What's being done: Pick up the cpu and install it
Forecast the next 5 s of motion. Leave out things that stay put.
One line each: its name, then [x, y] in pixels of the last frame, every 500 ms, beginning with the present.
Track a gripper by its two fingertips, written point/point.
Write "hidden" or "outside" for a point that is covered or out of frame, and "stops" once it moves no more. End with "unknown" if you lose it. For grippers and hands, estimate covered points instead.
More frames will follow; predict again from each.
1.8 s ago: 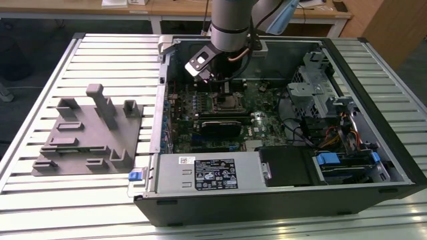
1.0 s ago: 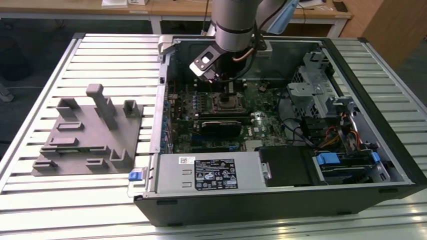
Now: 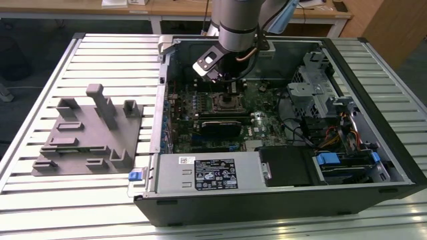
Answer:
gripper: [227, 103]/[227, 103] [227, 103]/[227, 103] [227, 102]/[227, 102] [227, 102]/[227, 102] [227, 101]/[227, 101] [227, 99]/[227, 99] [228, 96]/[228, 96] [228, 92]/[228, 92] stops

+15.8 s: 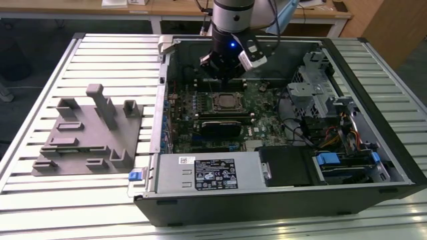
gripper: [223, 91]/[223, 91] [220, 91]/[220, 91] [218, 91]/[218, 91] [212, 91]/[212, 91] [208, 91]/[208, 91] [206, 90]/[206, 90] [204, 87]/[204, 87] [203, 84]/[203, 84] [203, 83]/[203, 83] [205, 83]/[205, 83] [207, 83]/[207, 83]

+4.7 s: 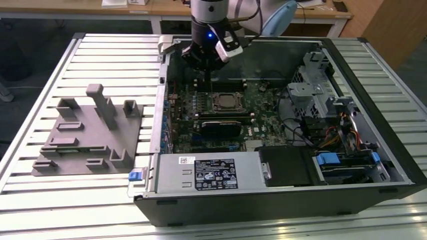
thin metal socket lever: [211, 85] [212, 85] [215, 86] [221, 87] [224, 87] stops
gripper: [207, 83]/[207, 83] [207, 83]/[207, 83] [210, 83]/[209, 83] [213, 83]/[213, 83] [216, 83]/[216, 83] stops

